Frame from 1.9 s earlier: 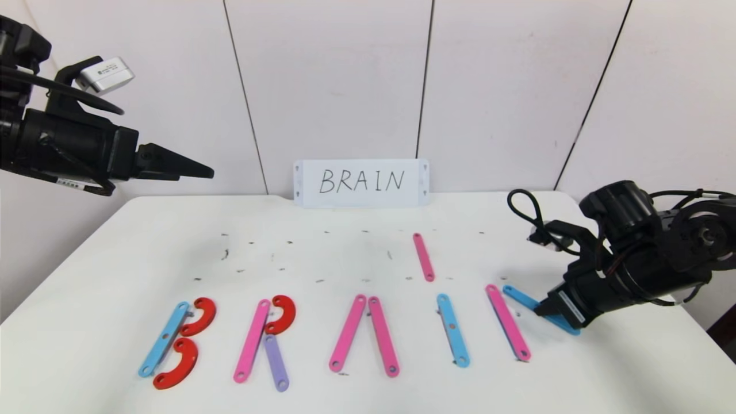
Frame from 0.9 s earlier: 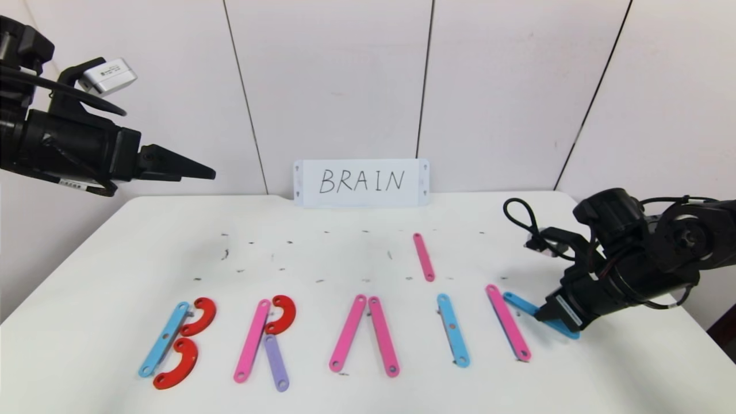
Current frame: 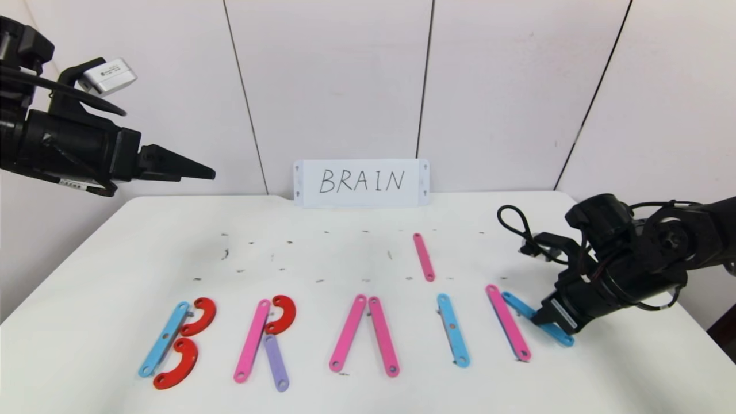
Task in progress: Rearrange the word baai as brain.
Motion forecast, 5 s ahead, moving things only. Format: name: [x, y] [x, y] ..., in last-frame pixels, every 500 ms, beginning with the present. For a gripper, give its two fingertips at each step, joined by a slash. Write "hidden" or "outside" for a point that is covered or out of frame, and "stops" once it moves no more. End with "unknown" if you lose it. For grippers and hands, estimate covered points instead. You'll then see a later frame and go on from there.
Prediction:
robot's right gripper: [537, 316]/[541, 313] [535, 317]/[539, 313] [529, 323]/[547, 307] [523, 325]/[554, 299] [523, 271]/[560, 251] [516, 186]/[560, 179] [453, 160]/[502, 158] [408, 203]/[454, 201] [408, 237]/[452, 234] [407, 254]/[451, 251] [416, 255]/[443, 254]

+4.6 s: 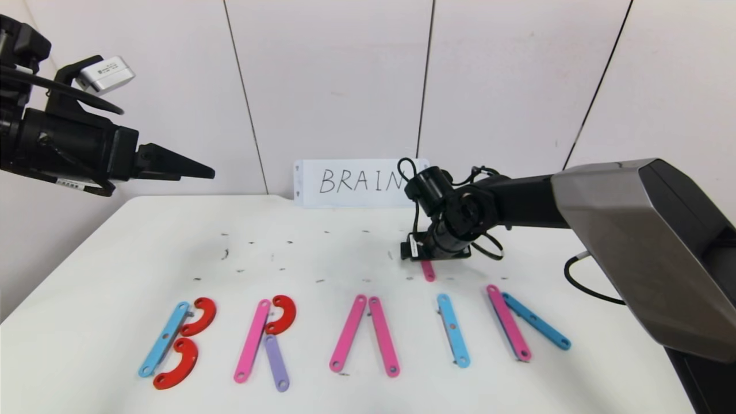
pink plastic strip: [424, 256] [425, 256] [428, 256] [470, 239] [512, 222] [553, 210] [568, 265] [568, 296] [559, 307] [557, 310] [555, 312]
robot's right gripper: [408, 255]/[451, 252] [420, 255]/[439, 254] [427, 254]/[433, 254] [438, 241]/[444, 240] [493, 201]/[500, 200] [552, 204]/[559, 204] [566, 259]/[573, 259] [563, 294]/[570, 294] [553, 300]/[560, 300] [551, 304]/[558, 304] [547, 309]/[570, 309]

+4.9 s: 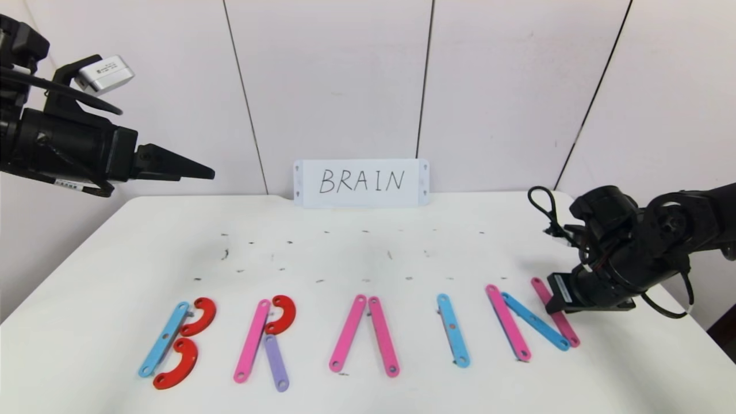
robot's left gripper: [176, 178]/[207, 172] [177, 178]/[207, 172] [176, 179]/[207, 173] [171, 175]/[202, 169] [153, 170]/[185, 165] [85, 201]/[121, 207] outside outside outside outside outside
robot's right gripper: [551, 307]/[565, 308] [535, 304]/[583, 304] [532, 280]/[584, 281] [541, 211]/[595, 213] [575, 169]/[636, 173] [699, 176]/outside outside outside outside outside outside

